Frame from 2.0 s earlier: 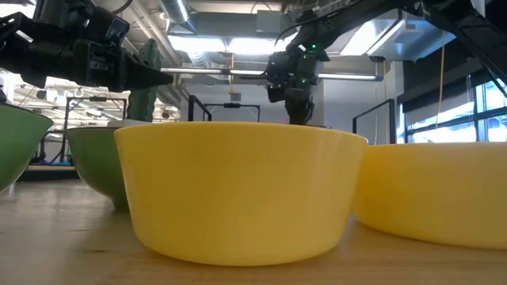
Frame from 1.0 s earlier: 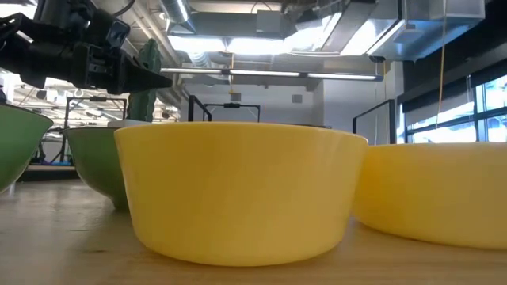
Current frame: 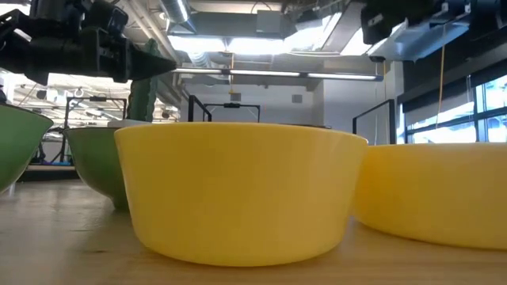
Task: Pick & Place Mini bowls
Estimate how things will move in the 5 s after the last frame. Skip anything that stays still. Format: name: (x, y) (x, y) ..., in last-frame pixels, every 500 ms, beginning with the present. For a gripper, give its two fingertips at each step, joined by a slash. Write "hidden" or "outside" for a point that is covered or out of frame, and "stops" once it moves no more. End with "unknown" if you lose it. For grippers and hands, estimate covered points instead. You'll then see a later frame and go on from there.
robot's left gripper: (176, 65)/(176, 65) (177, 61)/(177, 61) (179, 54)/(179, 54) (181, 72)/(181, 72) (180, 81)/(180, 81) (179, 85)/(179, 85) stops
robot's right gripper: outside (347, 36)/(346, 36) (342, 59)/(341, 59) (334, 72)/(334, 72) (401, 90)/(400, 94) (435, 101)/(414, 116) (447, 138)/(419, 146) (460, 170)/(428, 175) (444, 175)/(442, 175) (366, 83)/(365, 84) (397, 70)/(397, 71)

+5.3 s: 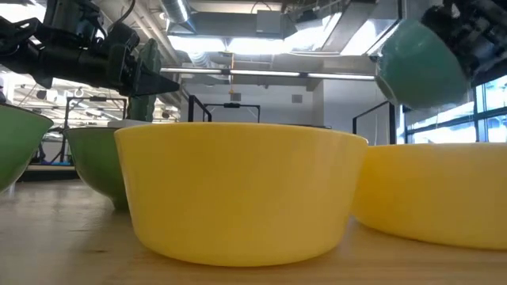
teal mini bowl: (421, 65) (348, 36) (314, 82) (323, 113) (324, 131) hidden hidden hidden hidden hidden hidden
robot's left gripper: (179, 87)/(179, 87) (179, 87)/(179, 87) (175, 101)/(175, 101) stops
robot's right gripper: (395, 70)/(394, 72) (325, 27)/(325, 28) (324, 76)/(325, 76) (324, 109)/(324, 110) (325, 125)/(325, 125) (327, 135)/(327, 135) (328, 135)/(328, 135) (327, 135)/(327, 135) (327, 135)/(327, 135) (329, 136)/(329, 136) (332, 143)/(332, 143)

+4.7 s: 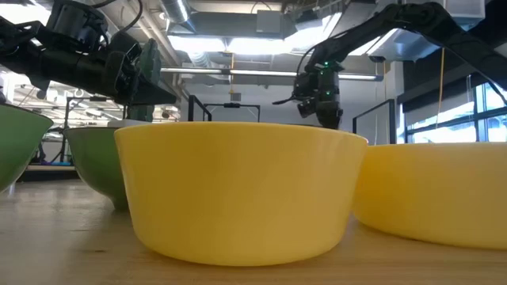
robot's left gripper: (175, 99)/(175, 99) (175, 99)/(175, 99) (176, 99)/(175, 99) (173, 106)/(173, 106) (169, 113)/(169, 113) (178, 87)/(178, 87) (178, 51)/(178, 51) (170, 33)/(170, 32) outside outside outside
robot's right gripper: (332, 140)/(332, 140) (332, 143)/(333, 143) (323, 125)/(325, 126) (259, 1)/(259, 2) outside outside outside (374, 3)/(373, 4) (375, 14)/(374, 15) stops

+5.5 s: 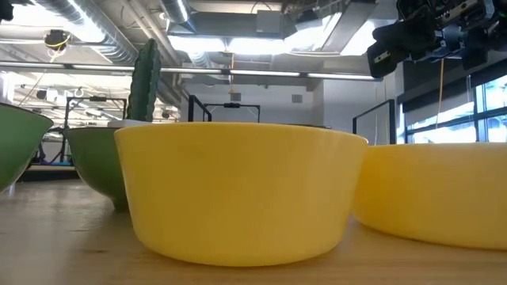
light green mini bowl with patterned interior: hidden hidden hidden hidden hidden (125, 27) hidden hidden (236, 13) (246, 10) (246, 57)
robot's left gripper: outside outside outside outside (31, 82)/(30, 82) (117, 23)/(117, 23) outside outside (224, 12)/(224, 12) (231, 4)/(231, 4) (244, 54)/(244, 54)
robot's right gripper: (374, 14)/(373, 15) (377, 11)/(376, 12) (382, 4)/(380, 5) (383, 1)/(382, 2) (380, 2)/(379, 3) (364, 14)/(363, 15) (348, 20)/(348, 20) (375, 1)/(375, 1) outside (391, 0)/(390, 1) (391, 8)/(390, 8)

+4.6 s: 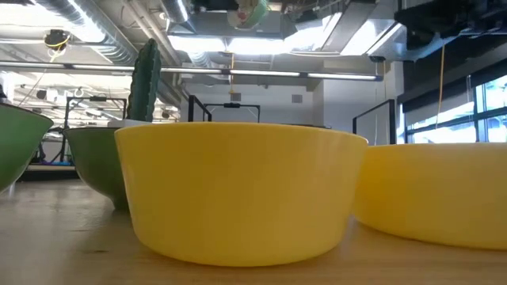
light green mini bowl with patterned interior: (248, 9) (246, 69) (245, 101) (242, 112) (239, 123) (241, 129) (241, 131) hidden hidden hidden hidden
robot's left gripper: (238, 8)/(238, 8) (242, 64)/(242, 64) (242, 96)/(242, 96) (241, 105)/(241, 105) (237, 118)/(237, 118) (237, 123)/(237, 123) (237, 124)/(237, 124) (238, 124)/(238, 123) (248, 121)/(247, 120) (246, 125)/(246, 125) (244, 92)/(244, 92)
robot's right gripper: (391, 8)/(390, 9) (392, 8)/(391, 9) (395, 26)/(394, 27) (395, 26)/(394, 27) (395, 24)/(394, 25) (396, 20)/(396, 21) (397, 21)/(396, 22) (398, 24)/(397, 25) (398, 24)/(397, 24) (396, 19)/(395, 20) (396, 19)/(395, 20)

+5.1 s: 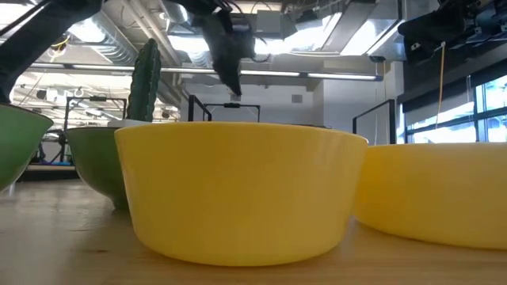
robot's left gripper: (238, 95)/(238, 95) (223, 116)/(223, 116) (226, 121)/(226, 121) (225, 120)/(225, 120) (228, 10)/(228, 10) outside (191, 20)/(191, 20) (176, 24)/(176, 24) (173, 37)/(173, 37) (177, 13)/(177, 13) (184, 56)/(184, 56)
robot's right gripper: (396, 19)/(395, 20) (396, 19)/(395, 20) (395, 16)/(395, 17) (395, 16)/(395, 16) (395, 12)/(394, 13) (395, 11)/(394, 11) outside (384, 7)/(383, 7) outside outside outside

